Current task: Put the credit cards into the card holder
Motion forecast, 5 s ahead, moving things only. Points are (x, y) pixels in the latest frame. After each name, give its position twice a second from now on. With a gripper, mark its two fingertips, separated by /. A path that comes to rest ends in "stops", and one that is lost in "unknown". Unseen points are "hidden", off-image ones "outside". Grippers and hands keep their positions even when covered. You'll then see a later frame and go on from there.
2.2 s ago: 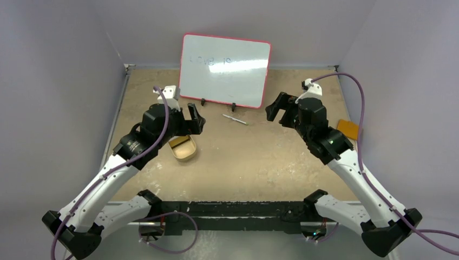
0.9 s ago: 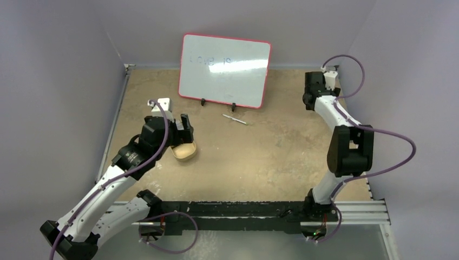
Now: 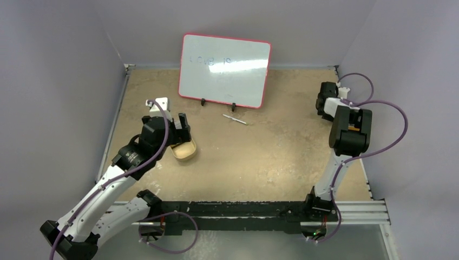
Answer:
orange card holder: (349, 130) (349, 130) (349, 130) (347, 130) (327, 127) (297, 123) (261, 135) (249, 147) (261, 148) (261, 148) (258, 155)
robot's left gripper: (165, 128)/(189, 127) (164, 128)/(188, 127) (162, 128)/(186, 127) (158, 129)/(182, 126) (163, 129)/(186, 128) (167, 130)/(189, 130) (180, 132)/(199, 129) (180, 134)/(197, 132) (184, 129)/(201, 128) (194, 129)/(208, 130) (191, 128)/(204, 129)
robot's right gripper: (335, 121)/(342, 123) (337, 122)/(344, 125) (340, 125)/(342, 126) (339, 125)/(339, 125) (322, 118)/(322, 118) (307, 110)/(307, 110) (256, 130)/(256, 130) (252, 132)/(253, 132) (269, 129)/(276, 131) (262, 137)/(271, 140) (246, 142)/(254, 141)

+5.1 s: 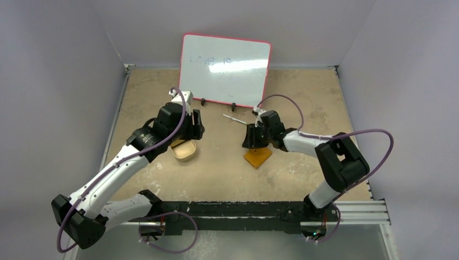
robot's left gripper: (190, 128)/(204, 129) (196, 131)/(207, 132) (225, 133)/(234, 135) (247, 146)/(254, 148) (254, 148)/(260, 150) (252, 150)/(259, 153) (254, 151)/(255, 151) (250, 151)/(251, 152) (243, 144)/(244, 144) (249, 142)/(250, 142) (250, 143)/(251, 143)
robot's right gripper: (243, 145)/(250, 144) (236, 150)/(242, 149) (270, 140)/(275, 143) (271, 150)/(275, 152) (271, 153)/(275, 155) (270, 153)/(274, 155) (268, 152)/(272, 154) (264, 150)/(265, 151) (262, 144)/(265, 146) stops

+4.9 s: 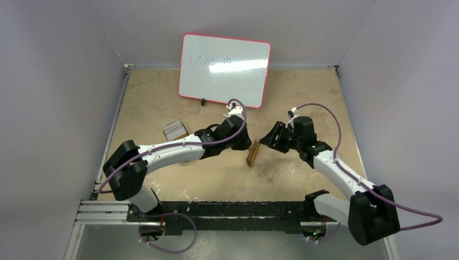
robot's left gripper: (250, 143)/(251, 143) (251, 143)/(252, 143) (241, 142)/(242, 142) (229, 149)/(230, 149) (227, 151)/(229, 151) (228, 153)/(230, 153) (228, 153)/(233, 153) (236, 149)/(248, 149) (239, 155)/(251, 156) (239, 155)/(244, 155) (236, 154)/(245, 154)
robot's right gripper: (260, 141)/(267, 145) (258, 145)/(265, 149) (261, 149)/(266, 151) (264, 154)/(269, 157) (262, 152)/(267, 154) (258, 152)/(262, 153) (259, 152)/(259, 152) (261, 151)/(261, 151) (261, 151)/(261, 151) (264, 152)/(267, 153) (266, 152)/(268, 153)

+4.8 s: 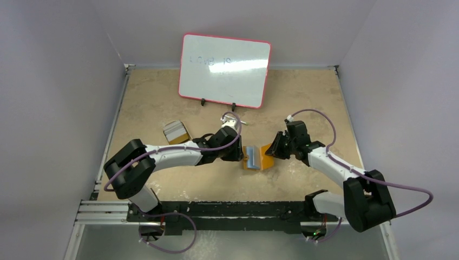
robot's left gripper: (237, 155)/(243, 156) (241, 146)/(251, 146) (248, 150)/(259, 150) (252, 151)/(262, 151) (259, 149)/(262, 148) (264, 146)/(269, 146) (263, 148)/(268, 148) (260, 136)/(266, 136) (213, 117)/(223, 114) (183, 126)/(193, 126) (174, 133)/(185, 138)
robot's right gripper: (266, 152)/(268, 153) (266, 151)/(268, 152) (265, 150)/(267, 151) (264, 150)/(266, 151) (258, 151)/(263, 153) (268, 151)/(274, 153) (260, 150)/(261, 150) (255, 156)/(260, 158) (249, 159)/(258, 161) (243, 159)/(252, 159) (244, 160)/(253, 161)

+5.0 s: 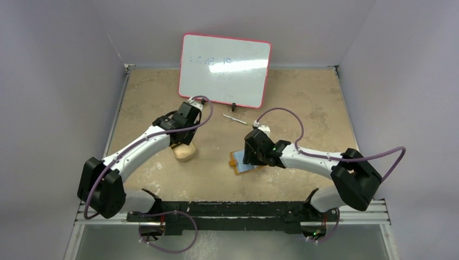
gold credit card with black stripe: (179, 141) (179, 141) (179, 141) (179, 141) (179, 141) (182, 146) (184, 149) (183, 148) (183, 147) hidden hidden

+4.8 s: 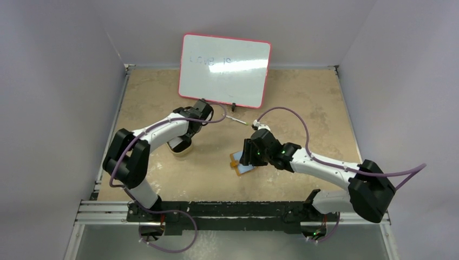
robot's left gripper: (178, 135)/(178, 135) (182, 124)/(185, 126) (179, 130)/(187, 136) (176, 132)/(185, 138) (182, 138)/(185, 140) (180, 139)/(186, 144) (173, 133)/(179, 138) (173, 131)/(176, 134) (178, 134)/(179, 134) (177, 130)/(177, 130) (174, 127)/(176, 128)

